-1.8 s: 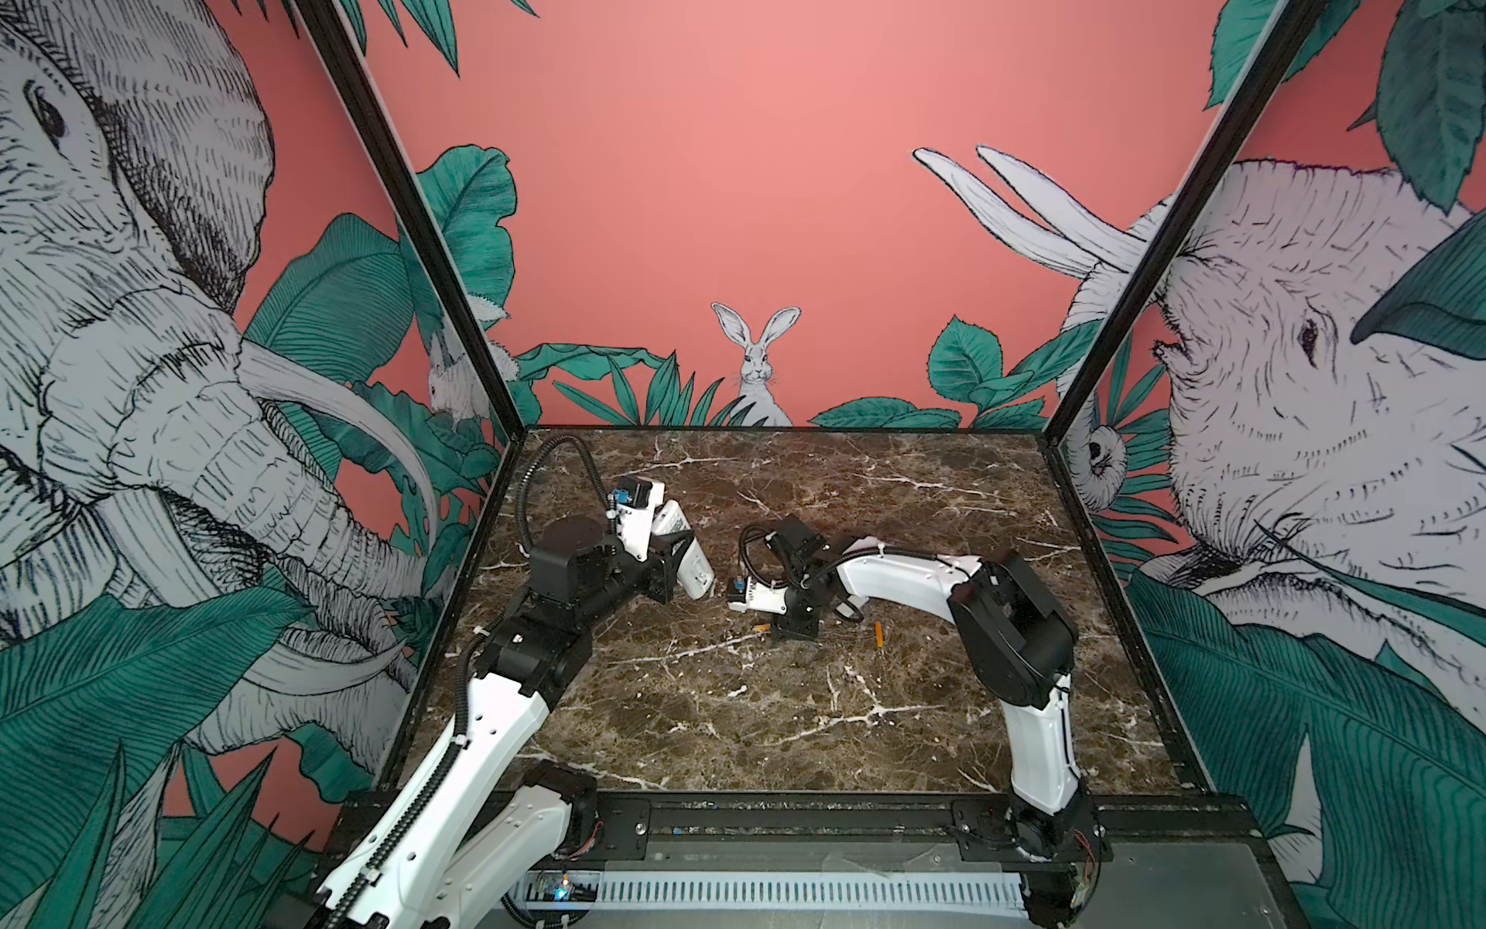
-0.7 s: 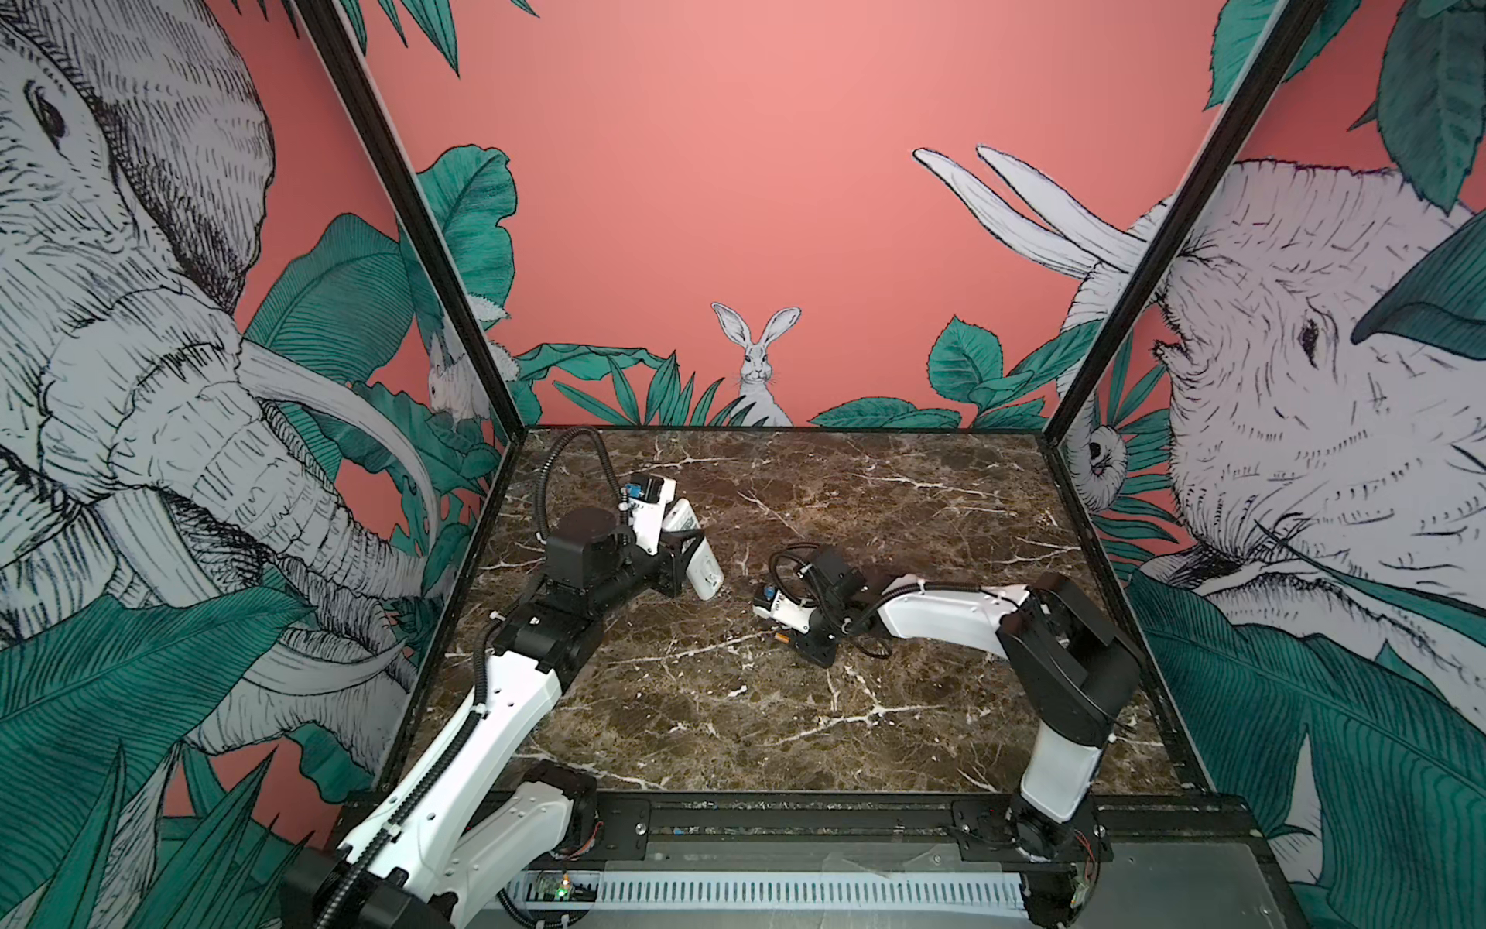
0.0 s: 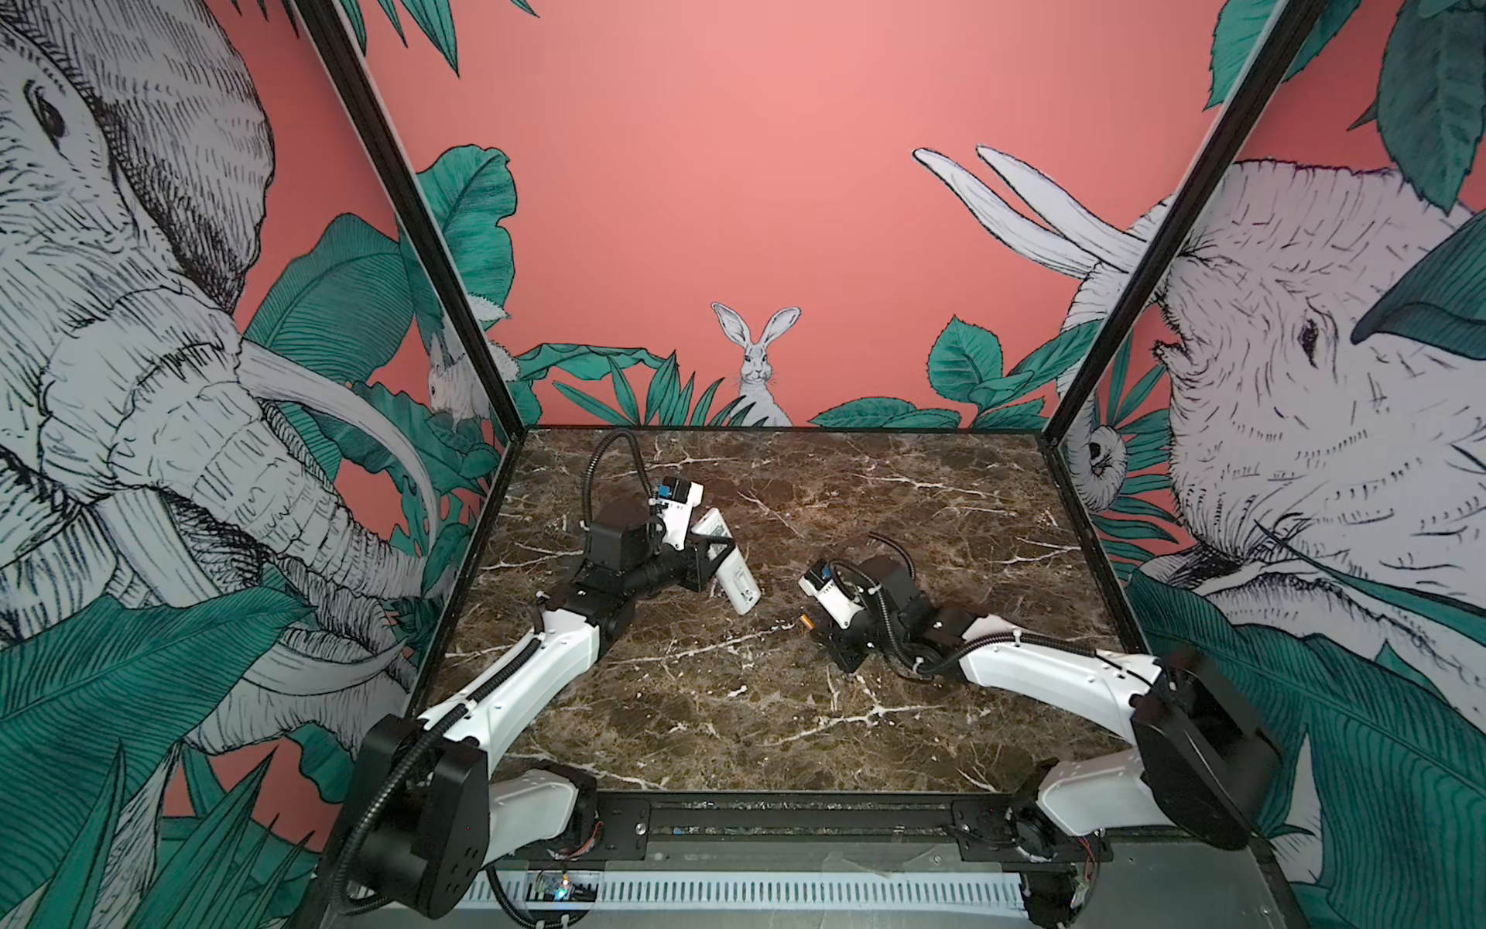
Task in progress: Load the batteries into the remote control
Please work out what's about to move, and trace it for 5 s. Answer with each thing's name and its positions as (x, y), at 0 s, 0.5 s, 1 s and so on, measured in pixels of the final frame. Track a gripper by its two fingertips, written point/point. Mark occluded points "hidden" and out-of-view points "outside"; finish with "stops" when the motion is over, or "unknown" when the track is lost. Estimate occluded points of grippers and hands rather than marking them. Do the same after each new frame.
white remote control: (727, 562) (750, 583) (762, 590) (759, 595) (759, 595) (762, 595) (762, 595) (762, 592) stops
orange battery: (808, 622) (817, 615) (801, 620) (794, 620) (787, 618) (787, 613) (785, 611) stops
robot's left gripper: (725, 540)/(733, 542) (749, 563)/(756, 565) stops
robot's right gripper: (812, 634)/(816, 630) (817, 626)/(821, 622) (801, 633)/(805, 630) (793, 634)/(797, 631) (786, 632)/(790, 629) (786, 636)/(790, 633) (785, 632)/(789, 629) (785, 629)/(788, 627) (782, 624)/(785, 622) stops

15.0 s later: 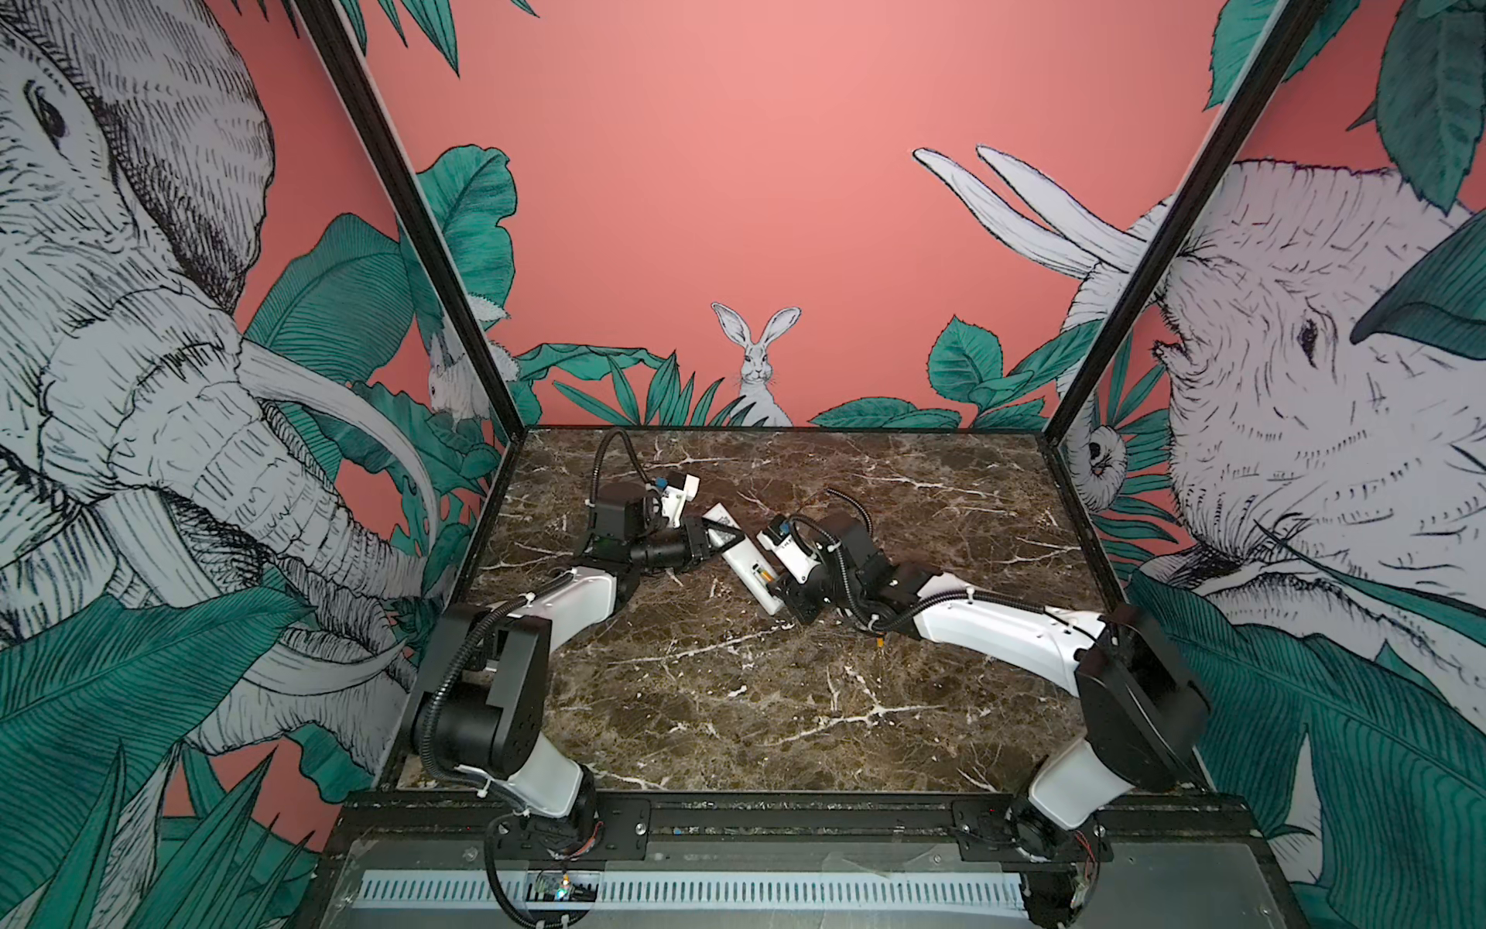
orange battery: (766, 576) (778, 592) (780, 597) (784, 600) (787, 604) (788, 606) (784, 603) stops
robot's left gripper: (740, 539)/(744, 536) (759, 551)/(764, 550) (764, 553)/(769, 553) (771, 551)/(774, 551) (773, 552)/(776, 551) (768, 553)/(772, 553) stops
robot's right gripper: (768, 588)/(779, 576) (779, 602)/(800, 579) (785, 616)/(806, 597) (792, 618)/(808, 603) (794, 624)/(806, 607) (811, 612)/(830, 591) (786, 616)/(800, 599) (791, 616)/(800, 607) stops

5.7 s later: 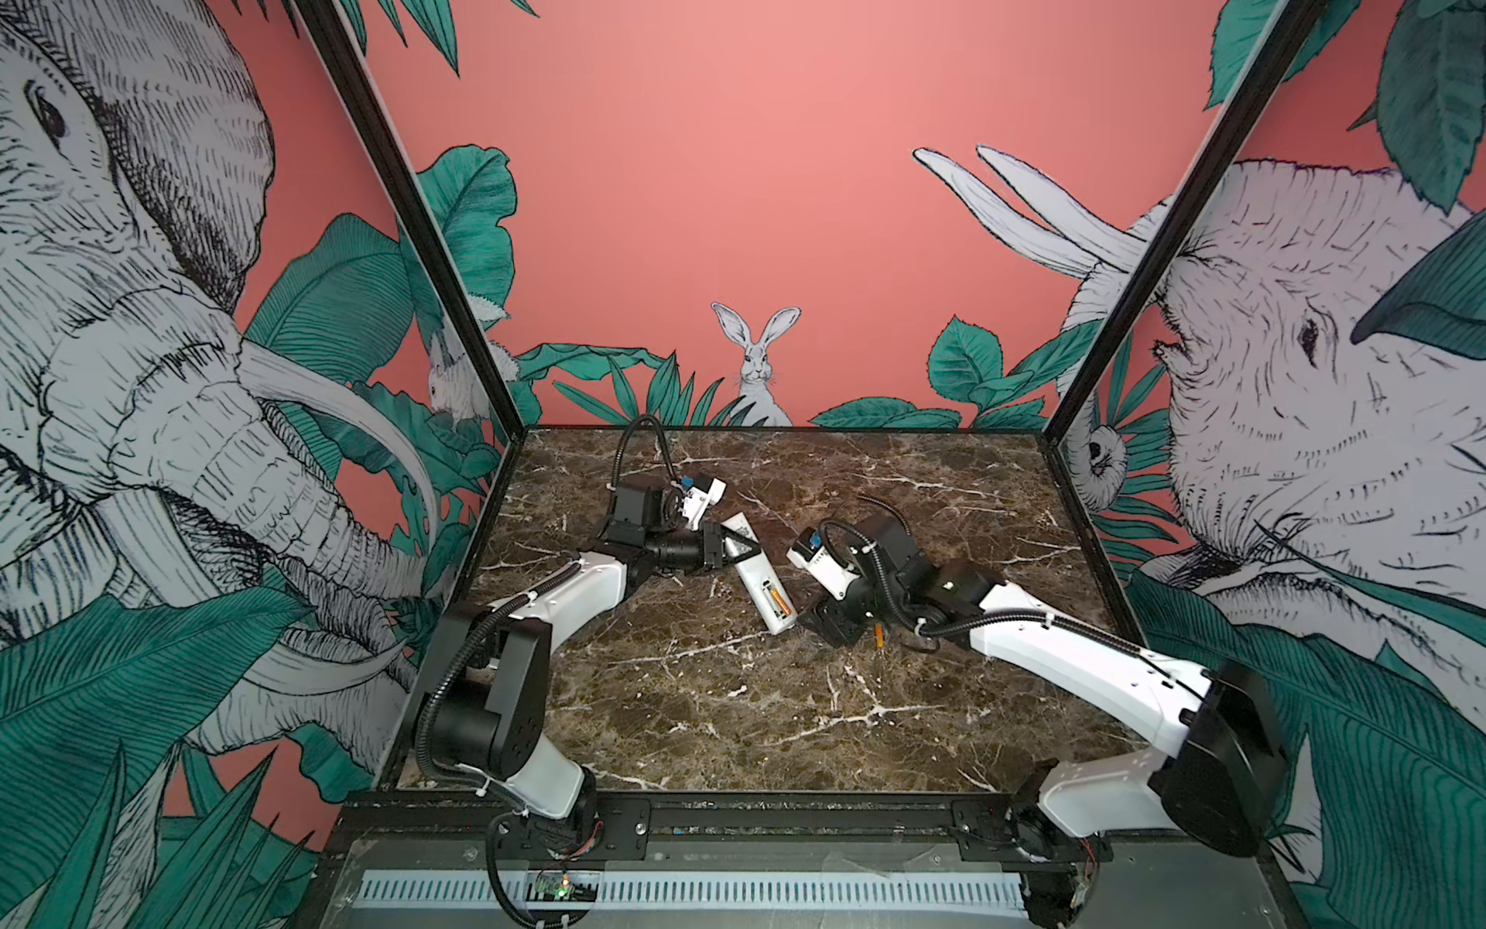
white remote control: (759, 571) (759, 567) (755, 556) (748, 545) (744, 541) (742, 541) (737, 539) (732, 542) (730, 546) (708, 548) (687, 562)
orange battery: (778, 599) (783, 595) (779, 580) (773, 565) (770, 559) (767, 557) (763, 558) (760, 579) (773, 660) (771, 671) hidden
robot's left gripper: (755, 551)/(759, 549) (755, 545)/(758, 543) (745, 537)/(748, 533) (736, 525)/(739, 521) (734, 523)/(736, 518) (734, 522)/(736, 518) (730, 523)/(732, 519) (724, 524)/(727, 521) (728, 529)/(732, 526) (699, 532)/(705, 528) (672, 544)/(679, 540)
robot's right gripper: (799, 620)/(821, 593) (802, 610)/(827, 593) (799, 592)/(822, 596) (795, 570)/(812, 577) (787, 573)/(804, 581) (784, 570)/(800, 578) (779, 567)/(796, 576) (770, 571)/(796, 579) (763, 575)/(796, 577) (786, 606)/(818, 596) (763, 677)/(788, 660)

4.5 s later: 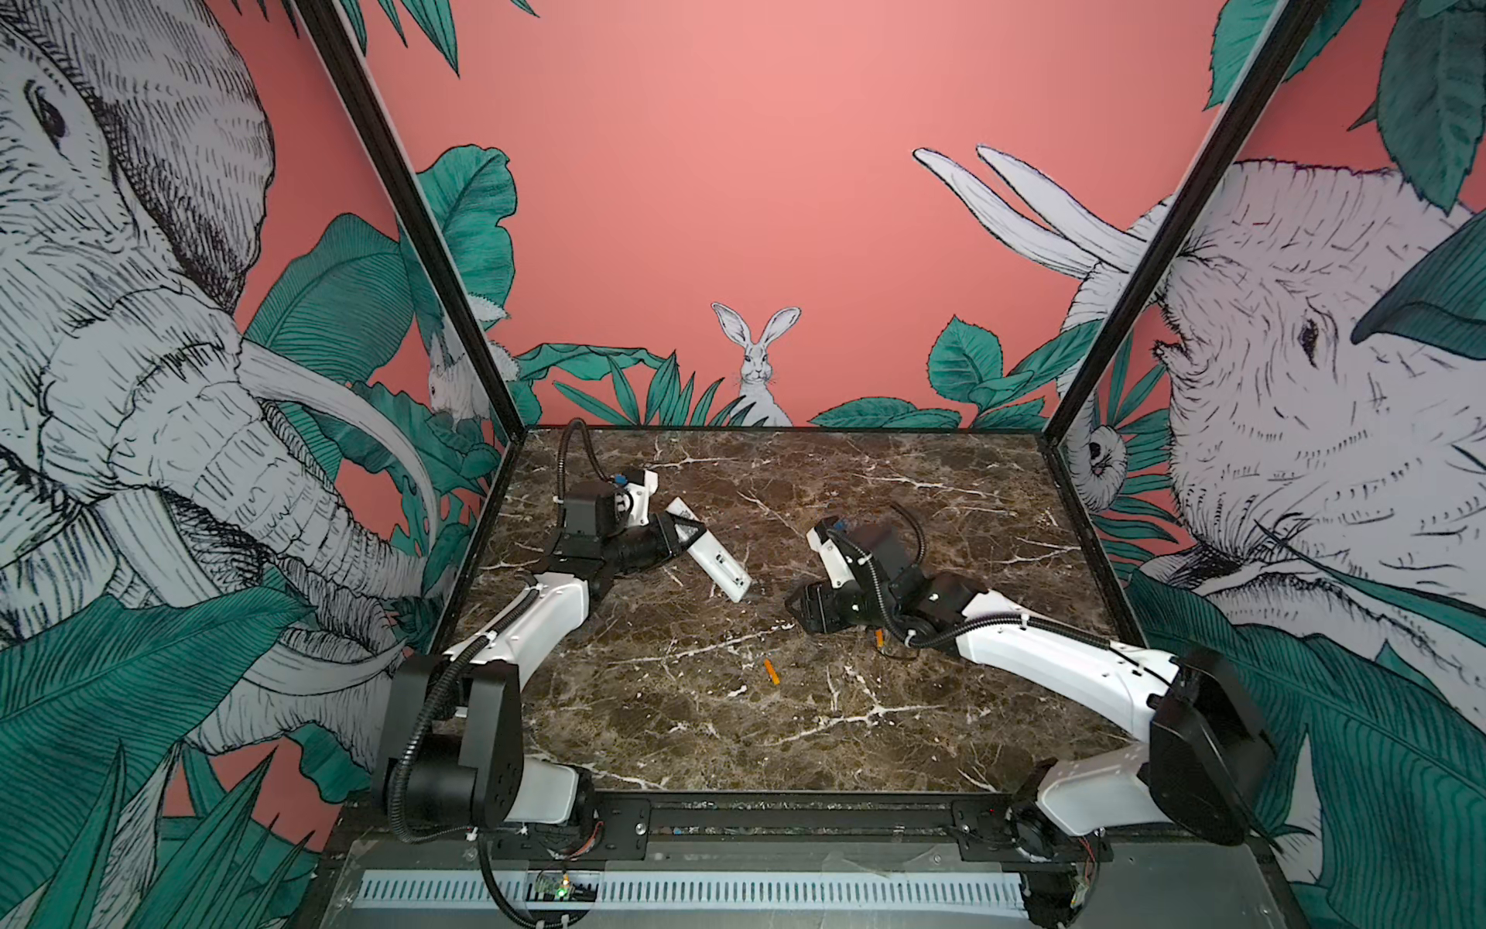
white remote control: (708, 548) (687, 562) (683, 563) (685, 560) (676, 561) (664, 563) stops
robot's left gripper: (699, 532)/(705, 528) (672, 544)/(679, 540) (671, 544)/(678, 541) (673, 542)/(680, 538) (674, 542)/(680, 538) (648, 545)/(655, 541) stops
robot's right gripper: (786, 606)/(818, 596) (763, 677)/(788, 660) (769, 677)/(791, 662) (842, 626)/(867, 619) (843, 649)/(868, 633) (793, 675)/(804, 630) (797, 670)/(799, 624) (767, 674)/(771, 632) (769, 693)/(775, 661) (774, 686)/(777, 667) (784, 661)/(784, 653)

